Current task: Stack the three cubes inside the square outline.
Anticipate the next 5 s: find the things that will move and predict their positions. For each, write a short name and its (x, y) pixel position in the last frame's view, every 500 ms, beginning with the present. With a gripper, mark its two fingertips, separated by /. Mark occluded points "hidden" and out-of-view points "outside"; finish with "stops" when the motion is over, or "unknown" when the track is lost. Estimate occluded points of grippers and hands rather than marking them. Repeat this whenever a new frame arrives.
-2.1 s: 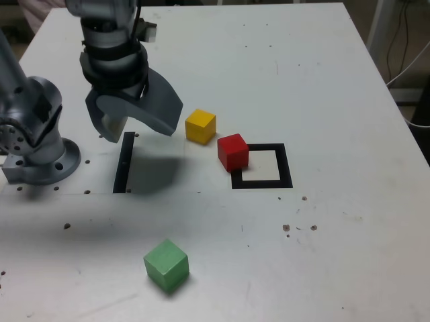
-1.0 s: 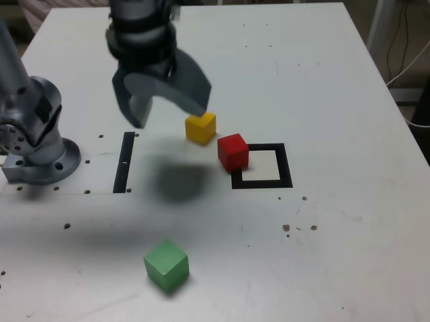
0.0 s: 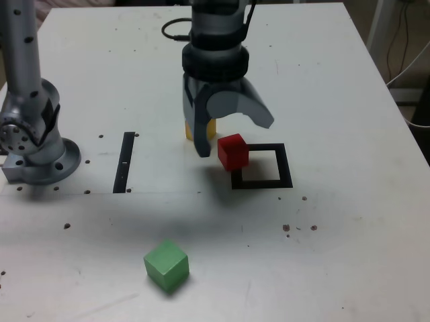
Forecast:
red cube: (233, 152) (233, 152) (233, 152) (239, 148) (245, 144) (251, 140) (258, 151) (258, 156) stops
gripper: (262, 141)/(205, 147) (254, 148)/(204, 155) (255, 156)/(218, 165) (239, 160)/(216, 165) (230, 156)/(219, 158) (250, 146)/(240, 148) (256, 158)/(246, 160) (252, 161)/(242, 162) (294, 157)/(241, 159) (281, 132)/(222, 131) (216, 87)/(155, 71)

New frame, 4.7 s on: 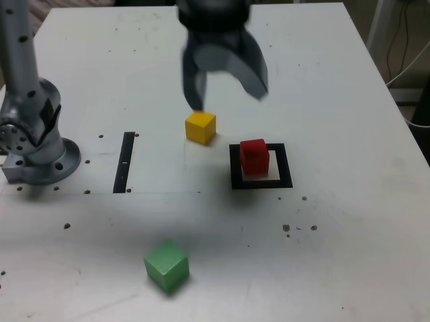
yellow cube: (201, 126) (201, 126) (201, 126) (201, 126) (201, 126) (198, 126) (192, 116) (204, 94) (231, 92) (244, 111) (245, 124)
gripper: (269, 105)/(203, 100) (198, 95)/(142, 71) (205, 123)/(155, 98) (223, 141)/(176, 115) (217, 150)/(182, 131) (199, 139)/(183, 131) (195, 134)/(182, 128) (208, 101)/(196, 96) (235, 109)/(221, 106) (247, 122)/(233, 119) (243, 135)/(229, 133)

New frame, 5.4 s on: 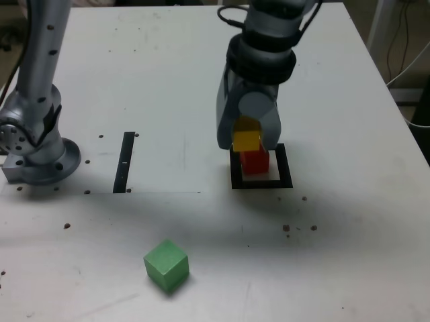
yellow cube: (247, 134) (255, 138) stops
gripper: (247, 144)/(232, 142) (256, 149)/(241, 147) (260, 151)/(240, 148) (293, 153)/(235, 142) (291, 153)/(233, 142) (264, 145)/(199, 133) (207, 198)/(135, 192) (188, 231)/(111, 233) (195, 257)/(119, 259) (199, 279)/(133, 279) (207, 289)/(147, 286)

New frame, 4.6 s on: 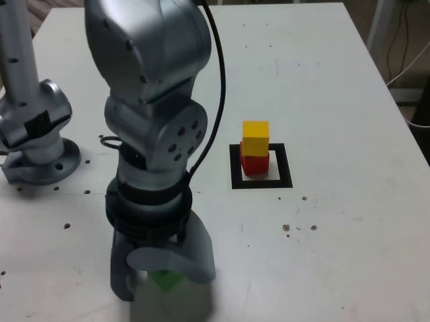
green cube: (167, 265) (167, 265) (171, 254) (175, 243) (190, 165) (226, 110) (248, 118) (254, 117) stops
gripper: (200, 282)/(136, 282) (200, 291)/(145, 287) (169, 283)/(155, 282) (177, 262)/(163, 262) (189, 187)/(177, 186) (225, 127)/(213, 125) (245, 137)/(234, 135) (252, 133)/(240, 132) (247, 136)/(234, 134) (288, 142)/(235, 133) (295, 141)/(233, 131)

